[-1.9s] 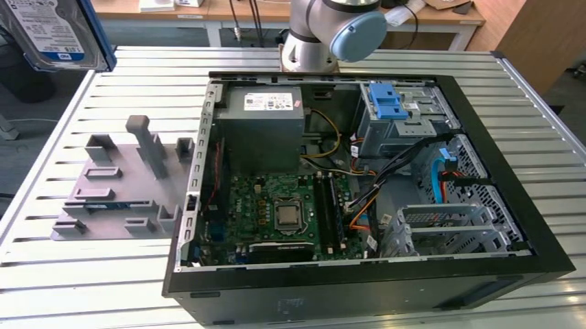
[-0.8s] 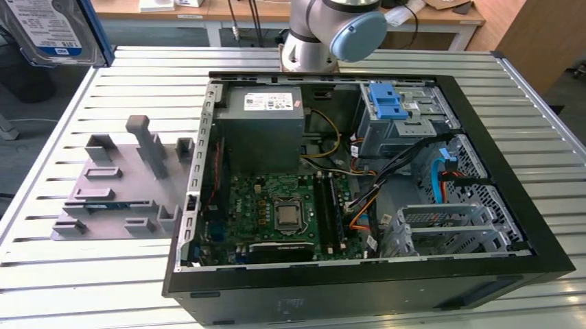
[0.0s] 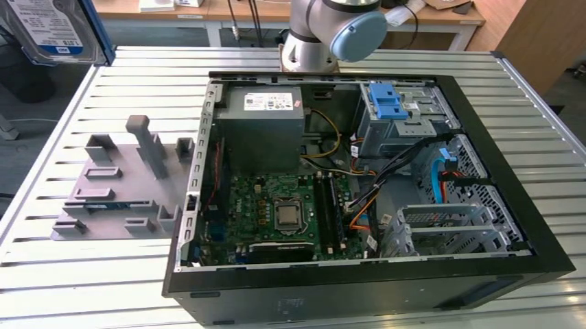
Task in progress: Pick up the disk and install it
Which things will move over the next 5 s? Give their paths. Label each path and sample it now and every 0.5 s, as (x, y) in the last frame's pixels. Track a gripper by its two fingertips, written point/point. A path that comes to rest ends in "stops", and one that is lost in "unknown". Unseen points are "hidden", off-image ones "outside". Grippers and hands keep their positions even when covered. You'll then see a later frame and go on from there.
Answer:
hard disk in blue caddy: (38, 2) (39, 2) (40, 3) (42, 5) (43, 5) (47, 5) (52, 7) (56, 8) (60, 9) (63, 11) (66, 13)

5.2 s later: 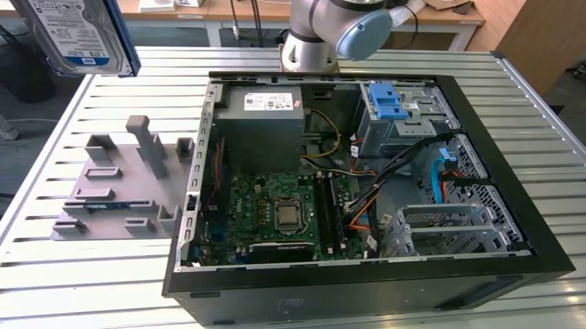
hard disk in blue caddy: (68, 14) (72, 15) (76, 16) (81, 17) (86, 18) (91, 19) (96, 20) (99, 21) (99, 21) (101, 22) (104, 24)
gripper: outside outside outside outside outside outside outside outside outside outside outside/(64, 0)

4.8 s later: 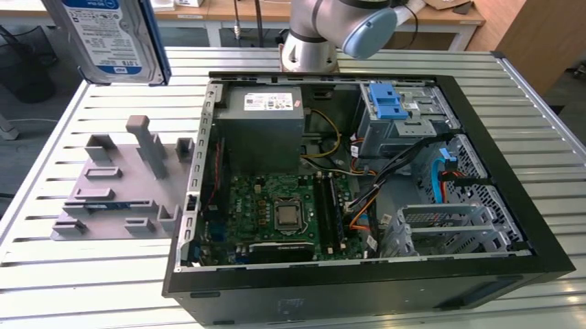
hard disk in blue caddy: (102, 23) (107, 25) (111, 27) (117, 30) (122, 32) (127, 34) (132, 36) (138, 38) (144, 40) (149, 41) (154, 43)
gripper: outside outside/(67, 1) outside/(72, 3) outside/(77, 5) outside/(83, 8) outside/(89, 10) outside/(95, 12) (111, 2)/(101, 14) (117, 3)/(108, 16) (124, 5)/(115, 17) (130, 7)/(122, 19)

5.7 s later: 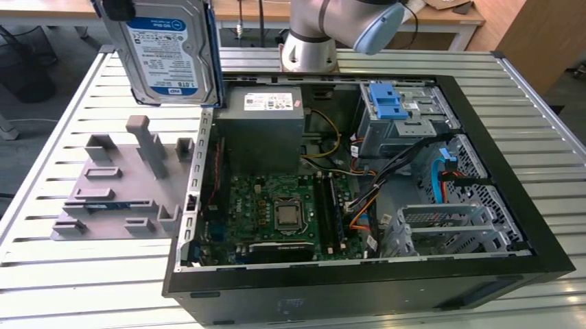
hard disk in blue caddy: (161, 45) (162, 45) (163, 45) (164, 45) (166, 45) (168, 45) (169, 46) (171, 46) (173, 46) stops
gripper: (136, 8)/(127, 21) (136, 8)/(128, 21) (136, 8)/(128, 21) (138, 8)/(130, 21) (139, 8)/(132, 21) (141, 9)/(134, 21) (142, 9)/(134, 21) (147, 9)/(139, 22) stops

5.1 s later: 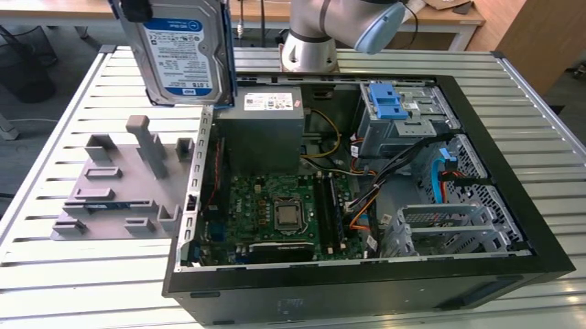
hard disk in blue caddy: (178, 46) (179, 46) (181, 46) (183, 46) (184, 46) (185, 46) (187, 46) (190, 46) (194, 46) (197, 47) (209, 48)
gripper: (152, 9)/(145, 22) (154, 9)/(147, 22) (155, 9)/(148, 22) (157, 10)/(150, 22) (158, 10)/(152, 22) (160, 10)/(153, 22) (161, 10)/(154, 23) (164, 10)/(157, 23) (167, 10)/(161, 23) (172, 11)/(166, 24) (185, 12)/(179, 25)

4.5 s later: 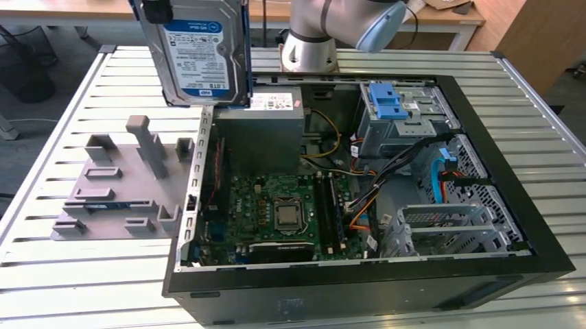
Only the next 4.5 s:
hard disk in blue caddy: (197, 47) (209, 48) (213, 48) (213, 48) (215, 48) (217, 48) (220, 49) (222, 49) stops
gripper: (172, 11)/(166, 24) (185, 12)/(179, 25) (187, 12)/(182, 25) (189, 12)/(183, 25) (190, 12)/(185, 25) (193, 12)/(188, 25) (196, 13)/(192, 25) (199, 13)/(194, 25) stops

